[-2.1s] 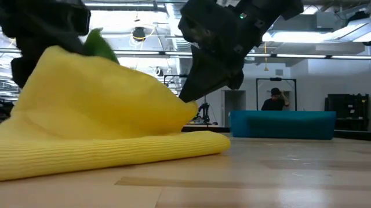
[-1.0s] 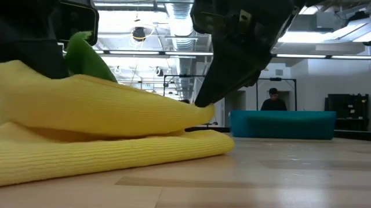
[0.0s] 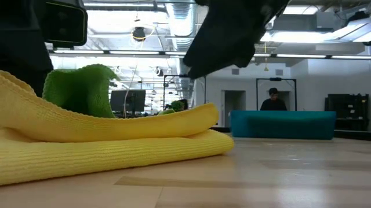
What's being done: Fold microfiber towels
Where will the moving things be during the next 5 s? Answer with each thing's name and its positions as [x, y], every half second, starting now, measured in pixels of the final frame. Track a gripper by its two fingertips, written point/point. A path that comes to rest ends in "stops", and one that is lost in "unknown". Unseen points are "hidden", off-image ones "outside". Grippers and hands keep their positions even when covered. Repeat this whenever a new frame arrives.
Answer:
yellow microfiber towel: [99, 142] [99, 142] [99, 142] [99, 142] [99, 142] [99, 142] [99, 142] [99, 143] [99, 146] [107, 148] [109, 151]
green microfiber towel: [106, 108] [106, 108] [106, 109] [109, 113] [109, 113] hidden hidden hidden [174, 129] stops
robot's left gripper: [51, 106]/[46, 75] [42, 111]/[38, 91] [32, 105]/[32, 102] [25, 107]/[25, 106] [32, 106]/[32, 105] [23, 106]/[23, 106] [36, 105]/[36, 104] [11, 96]/[11, 95] [18, 41]/[17, 41] outside outside
robot's right gripper: [187, 67]/[192, 78] [164, 89]/[172, 94] [152, 115]/[153, 115] [172, 111]/[173, 111] [152, 96]/[152, 97] [179, 132]/[179, 131] [155, 43]/[156, 44] [143, 85]/[144, 85] [150, 141]/[152, 141] [63, 14]/[66, 16] outside

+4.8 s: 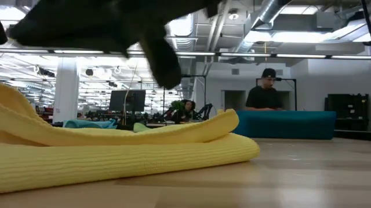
yellow microfiber towel: [107, 148] [111, 155] [119, 154] [123, 154] [134, 154] [147, 154] [161, 154] [162, 154] [161, 152] [174, 144] [196, 118]
robot's left gripper: outside outside [16, 10]/[15, 10] [93, 58]/[92, 58] outside [23, 12]/[23, 12] [97, 91]/[97, 91] [63, 207]/[63, 207] outside outside [119, 59]/[119, 59]
robot's right gripper: [17, 41]/[21, 44] outside outside [223, 121]/[224, 121] [265, 159]/[266, 159] [268, 62]/[275, 68] [257, 109]/[285, 115] [268, 151]/[300, 154] [266, 155]/[282, 159] [263, 147]/[264, 147] [233, 92]/[234, 93]

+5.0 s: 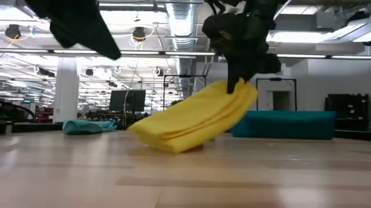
yellow microfiber towel: [196, 118] [225, 100] [263, 95] [270, 102] [277, 108] [280, 110] stops
green microfiber towel: hidden [174, 129] [177, 133] [177, 133] [177, 133] [177, 133] [177, 133] [177, 132] [179, 128] [212, 122] [272, 133]
robot's left gripper: [119, 59]/[119, 59] [121, 55]/[121, 55] [132, 54]/[132, 54] [134, 56]/[134, 56] [135, 56]/[135, 56] [127, 42]/[127, 42] [113, 24]/[112, 21] [114, 48]/[115, 35] [118, 52]/[120, 40] [147, 50]/[149, 36] [198, 91]/[202, 84]
robot's right gripper: [233, 92]/[234, 93] [241, 82]/[242, 83] [284, 80]/[285, 79] [292, 83]/[293, 83] [302, 94]/[308, 89] [276, 83]/[291, 80] [207, 81]/[214, 84] [212, 135]/[219, 129] [207, 121]/[207, 121] [270, 88]/[270, 88] outside

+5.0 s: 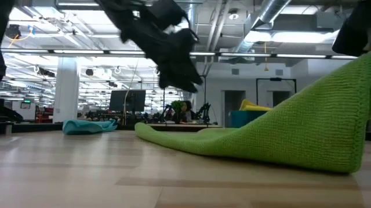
green microfiber towel: [272, 133] [272, 133] [268, 132] [243, 122] [197, 101] [173, 91] [170, 128] [168, 150] [168, 151] stops
robot's left gripper: [198, 91]/[202, 84] [208, 132]/[213, 129] [207, 136]/[207, 136] [181, 61]/[181, 61] [136, 27]/[136, 27] [101, 49]/[101, 49] [43, 70]/[43, 69] outside outside [6, 110]/[3, 84] [29, 130]/[25, 117]
robot's right gripper: outside outside outside [335, 87]/[335, 88] [266, 44]/[266, 43] [274, 32]/[275, 32] [370, 54]/[365, 56] outside/[370, 83] outside [358, 127]/outside [317, 160]/[347, 179]

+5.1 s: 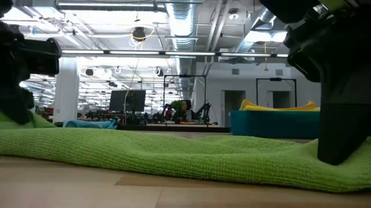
green microfiber towel: [171, 153] [171, 153] [171, 153] [171, 152] [165, 143] [172, 88] [173, 58] [159, 120] [180, 147] stops
robot's left gripper: [30, 135]/[25, 124] [52, 126]/[41, 124] [45, 128]/[31, 129] [60, 115]/[59, 115] [72, 81]/[72, 81] [91, 23]/[91, 23] [87, 11]/[87, 11] [41, 75]/[41, 75] [15, 101]/[15, 101] [11, 103]/[11, 103] [10, 103]/[10, 103]
robot's right gripper: [317, 161]/[347, 179] [315, 161]/[344, 178] [315, 161]/[343, 179] [316, 162]/[342, 178] [321, 131]/[322, 132] [260, 31]/[261, 31] [251, 28]/[251, 28] [286, 90]/[288, 90] [355, 161]/[367, 164] outside [327, 121]/[347, 137]

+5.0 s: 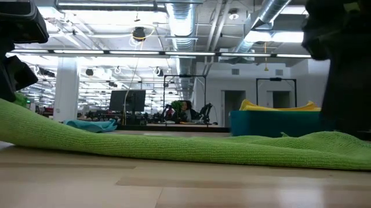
green microfiber towel: [180, 147] [180, 147] [180, 146] [180, 117] [177, 120] [174, 122] [171, 130] [170, 136] [170, 138] stops
robot's left gripper: [10, 103]/[10, 103] [11, 102]/[11, 102] [10, 102]/[10, 102] outside [26, 93]/[26, 93] [59, 94]/[59, 94] [74, 100]/[74, 100] [74, 116]/[74, 116] [85, 112]/[85, 112] [88, 109]/[89, 109] [93, 82]/[94, 76]
robot's right gripper: [327, 121]/[347, 137] [334, 134]/[346, 144] [340, 132]/[341, 133] outside [327, 96]/[328, 96] [313, 91]/[313, 91] [289, 110]/[290, 110] [287, 122]/[288, 122] [285, 126]/[290, 125] [269, 117]/[280, 116] [257, 98]/[264, 102]

